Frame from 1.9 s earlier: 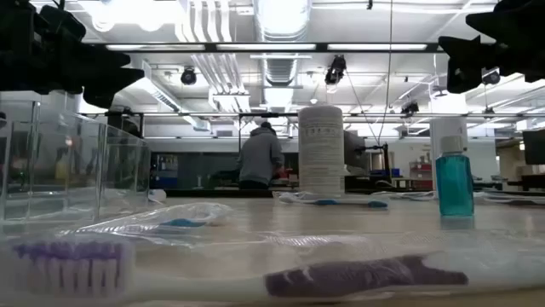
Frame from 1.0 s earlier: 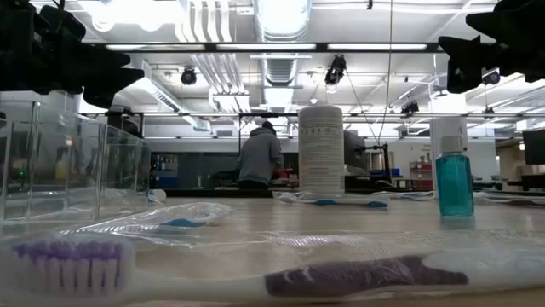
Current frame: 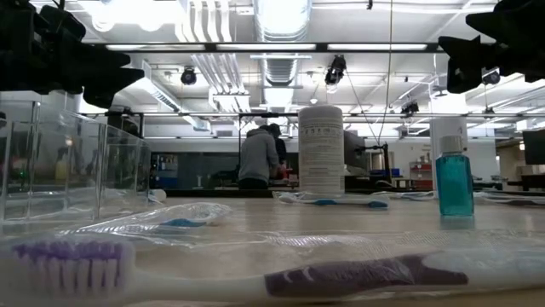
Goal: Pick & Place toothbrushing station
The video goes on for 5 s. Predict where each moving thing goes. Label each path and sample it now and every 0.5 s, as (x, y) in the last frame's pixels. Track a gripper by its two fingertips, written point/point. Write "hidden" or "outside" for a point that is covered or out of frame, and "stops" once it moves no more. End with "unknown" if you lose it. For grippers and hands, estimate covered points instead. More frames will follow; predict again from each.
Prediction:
robot's left gripper: (144, 87)/(132, 74) (144, 87)/(132, 74) (144, 87)/(132, 74) (144, 87)/(132, 74) (144, 87)/(132, 74) (144, 87)/(132, 74) (144, 87)/(132, 74) (145, 75)/(133, 64) (138, 69)/(125, 57) (155, 60)/(167, 45) (145, 111)/(166, 99)
robot's right gripper: (467, 21)/(441, 40) (467, 21)/(441, 40) (459, 23)/(436, 42) outside/(441, 19) stops

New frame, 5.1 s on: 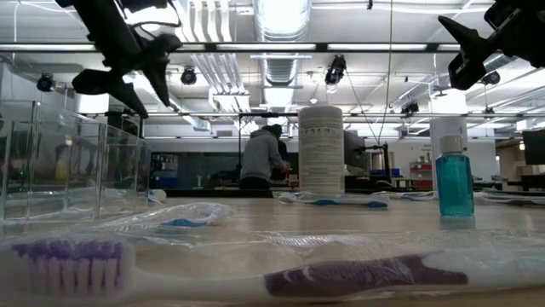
robot's left gripper: (145, 114)/(166, 104) (160, 108)/(151, 106) (158, 111)/(149, 109) (153, 121)/(134, 128) (166, 149)/(144, 156) (163, 171)/(140, 177) (168, 184)/(146, 190) (161, 195)/(143, 199) (156, 196)/(151, 198) (161, 175)/(157, 178) (192, 158)/(191, 161)

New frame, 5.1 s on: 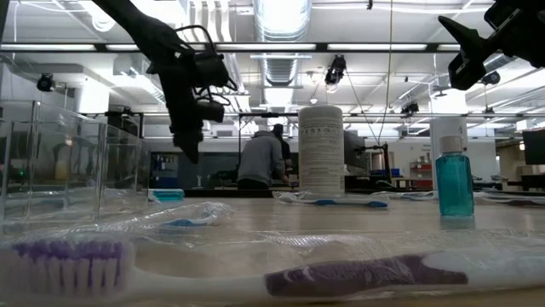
small blue mouthwash bottle: (161, 196) (161, 196) (161, 196) (167, 196) (183, 197) (195, 198) stops
robot's left gripper: (193, 159)/(194, 160) (175, 165)/(177, 165) (166, 182)/(168, 183) (161, 197)/(163, 197) (177, 191)/(178, 190) (184, 190)/(185, 190) (199, 157)/(198, 156) (186, 145)/(180, 144) (193, 143)/(188, 143) (197, 143)/(191, 143) (200, 143)/(195, 143)

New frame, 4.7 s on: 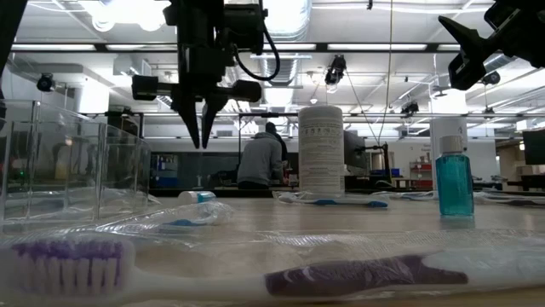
robot's left gripper: (201, 143)/(196, 144) (198, 143)/(193, 143) (183, 154)/(178, 153) (185, 154)/(180, 154) (187, 152)/(177, 152) (190, 163)/(168, 163) (204, 167)/(183, 169) (200, 188)/(178, 190) (199, 197)/(177, 201) stops

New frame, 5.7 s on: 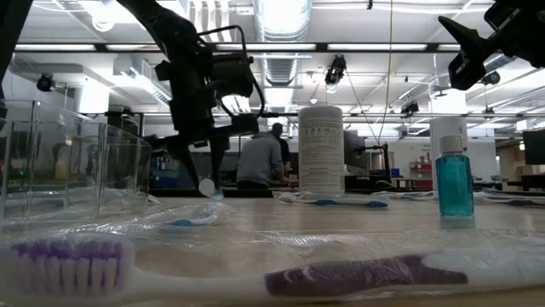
small blue mouthwash bottle: (210, 189) (215, 180) (221, 177) (229, 159) (238, 139) (247, 119) (238, 76) (213, 58) (186, 41) (144, 43) (113, 57)
robot's left gripper: (213, 184)/(199, 187) (218, 172)/(205, 176) (228, 167)/(215, 171) (227, 168)/(214, 171) (236, 164)/(226, 166) (261, 108)/(256, 109) (254, 49)/(254, 46) (228, 32)/(230, 27) (193, 19)/(194, 11) (167, 19)/(164, 5) (138, 28)/(134, 15)

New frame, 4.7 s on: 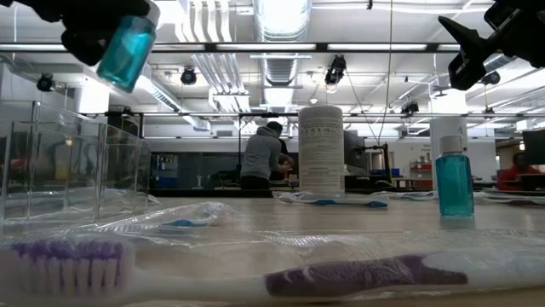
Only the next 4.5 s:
small blue mouthwash bottle: (129, 47) (106, 63) (90, 100) (69, 133) (55, 158) (71, 162) (66, 164) stops
robot's left gripper: (153, 22)/(149, 7) (129, 32)/(126, 19) (112, 75)/(110, 64) (102, 101)/(99, 91) (89, 125)/(84, 110) (90, 124)/(86, 109) (94, 103)/(88, 87) (118, 38)/(116, 21) outside outside

